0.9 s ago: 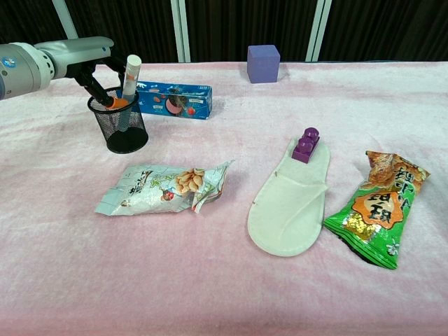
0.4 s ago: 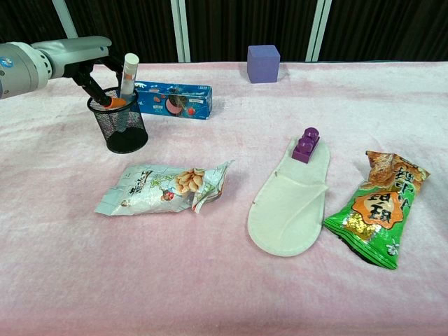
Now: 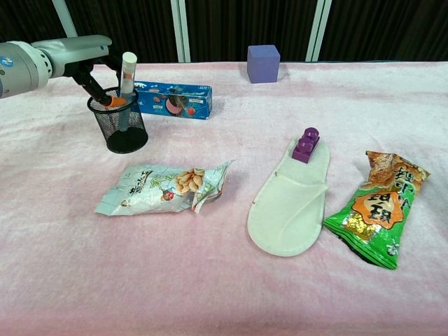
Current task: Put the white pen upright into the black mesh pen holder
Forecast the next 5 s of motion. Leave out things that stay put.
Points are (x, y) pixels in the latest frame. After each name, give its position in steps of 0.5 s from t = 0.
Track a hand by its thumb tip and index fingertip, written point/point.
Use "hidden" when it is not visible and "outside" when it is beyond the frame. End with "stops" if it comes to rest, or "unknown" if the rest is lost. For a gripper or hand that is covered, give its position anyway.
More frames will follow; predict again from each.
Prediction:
white-capped translucent pen: (127, 92) (121, 78) (92, 21) (67, 3) (137, 11) hidden (140, 8) (120, 0) (156, 13) hidden (127, 3)
robot hand with orange fingertips: (124, 101)/(127, 81) (120, 88)/(127, 76) (91, 33)/(102, 18) (57, 5)/(62, 0) outside outside outside (107, 2)/(109, 0) (145, 3)/(150, 0) outside outside

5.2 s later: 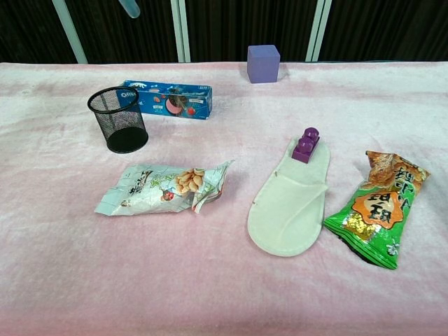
white-capped translucent pen: (127, 3) hidden (187, 7) hidden hidden (112, 13) (97, 29) (93, 44) (98, 67) (103, 87) (109, 94)
robot hand with orange fingertips: outside outside outside outside outside outside (91, 29)/(96, 14) (91, 51)/(96, 38) (98, 78)/(104, 66) (103, 97)/(109, 85) (107, 105)/(114, 91)

